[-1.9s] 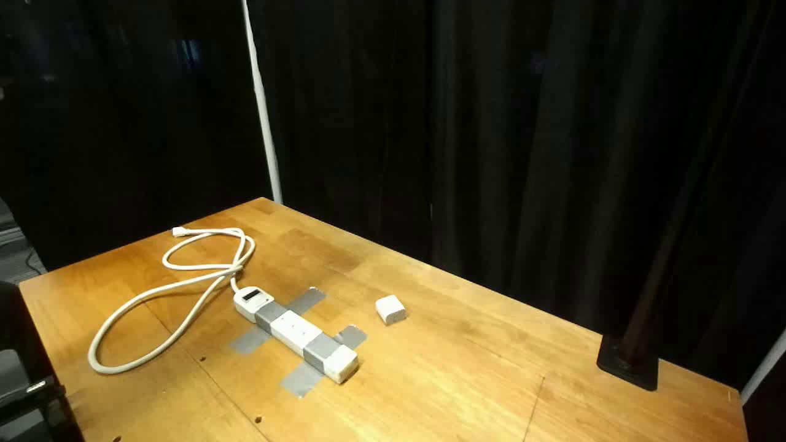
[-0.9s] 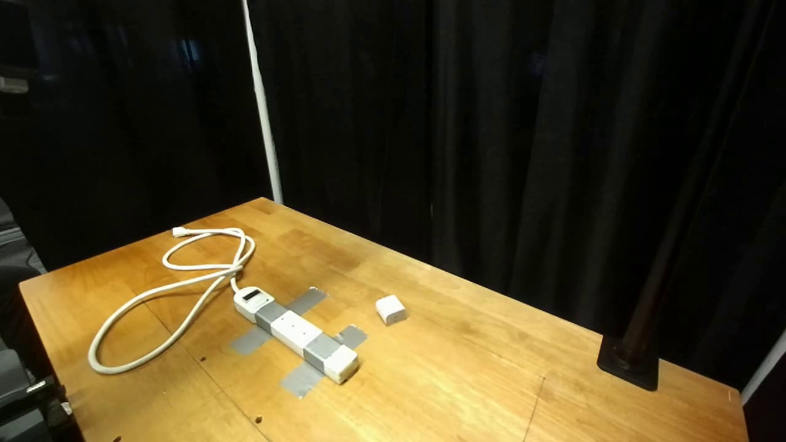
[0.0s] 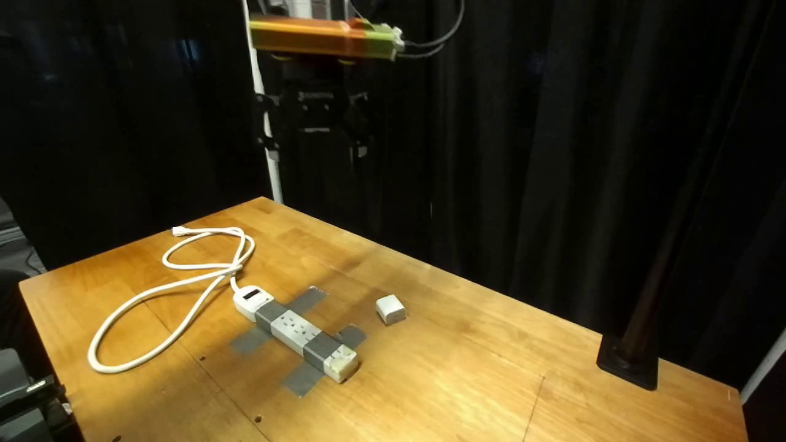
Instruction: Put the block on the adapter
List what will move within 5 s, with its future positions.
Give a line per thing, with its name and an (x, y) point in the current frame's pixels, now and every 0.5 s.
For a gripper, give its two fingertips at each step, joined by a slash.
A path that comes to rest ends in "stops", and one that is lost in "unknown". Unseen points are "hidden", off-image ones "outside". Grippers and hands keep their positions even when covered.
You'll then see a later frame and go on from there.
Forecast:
gripper: (354, 175)/(289, 180) (407, 233)/(367, 247) (407, 270)/(377, 284) (404, 279)/(360, 283) (395, 284)/(347, 282) (398, 288)/(351, 289) (405, 291)/(361, 298) (411, 304)/(367, 312) (405, 319)/(366, 326) (401, 318)/(379, 323) (399, 325)/(376, 329)

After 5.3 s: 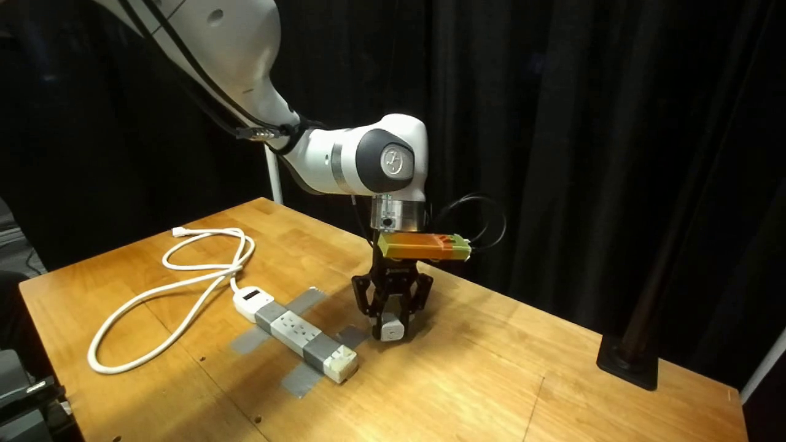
white charger block: (392, 327) (407, 329) (400, 347) (381, 366) (365, 367) (366, 360) (359, 351) (353, 342) (345, 336) (341, 320) (338, 300)
gripper: (403, 336)/(379, 339) (424, 338)/(396, 342) (417, 356)/(387, 361) (398, 376)/(366, 380) (382, 375)/(351, 380) (383, 365)/(353, 372) (378, 348)/(350, 355) (370, 337)/(343, 344) (358, 334)/(332, 340) (356, 317)/(329, 321) (357, 300)/(331, 302)

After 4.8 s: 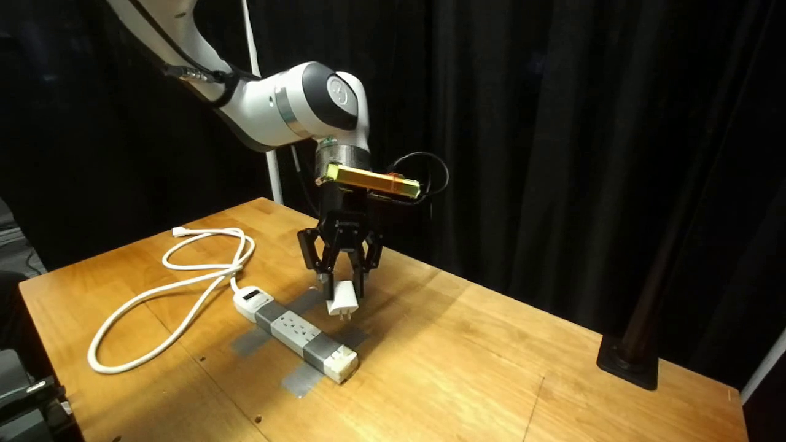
white charger block: (344, 298) (330, 302) (299, 284) (284, 272) (290, 276) (296, 279) (305, 293) (308, 301) (299, 301) (290, 305) (292, 306)
gripper: (359, 299)/(332, 301) (344, 304)/(321, 308) (308, 279)/(285, 286) (292, 277)/(265, 283) (284, 277)/(257, 283) (301, 274)/(277, 281) (317, 298)/(294, 305) (319, 302)/(295, 309) (309, 300)/(284, 308) (297, 304)/(272, 313) (297, 308)/(273, 317)

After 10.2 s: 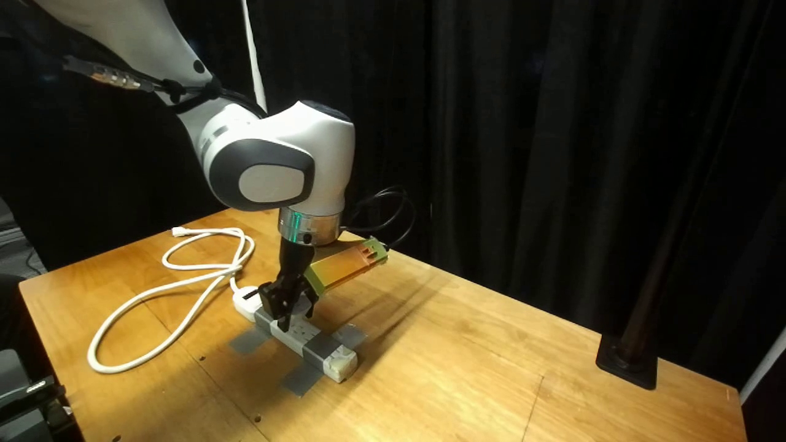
gripper: (304, 317)/(284, 329) (300, 314)/(279, 327) (300, 315)/(278, 327) (301, 303)/(259, 324) (305, 275)/(260, 293) (278, 290)/(261, 296) (286, 292)/(284, 293) (297, 295)/(294, 297) (291, 297)/(288, 299) (283, 299)/(280, 300) (285, 302)/(282, 304)

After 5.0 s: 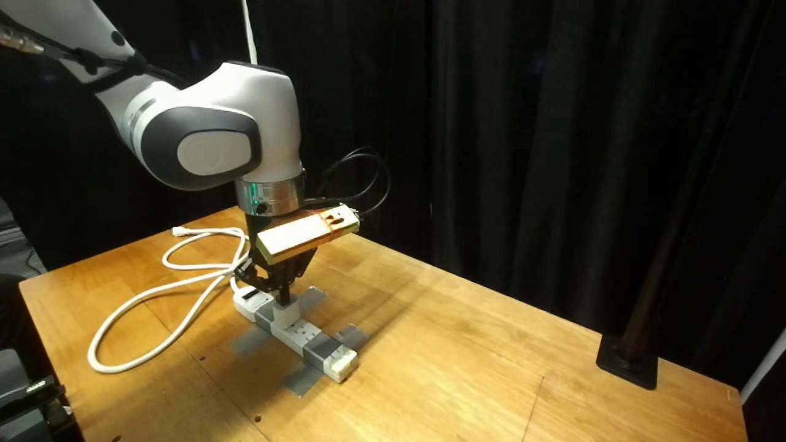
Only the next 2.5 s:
gripper: (285, 302)/(282, 304) (285, 302)/(282, 304) (285, 304)/(282, 305) (281, 302)/(278, 304) (280, 302)/(275, 305) (275, 300)/(237, 312)

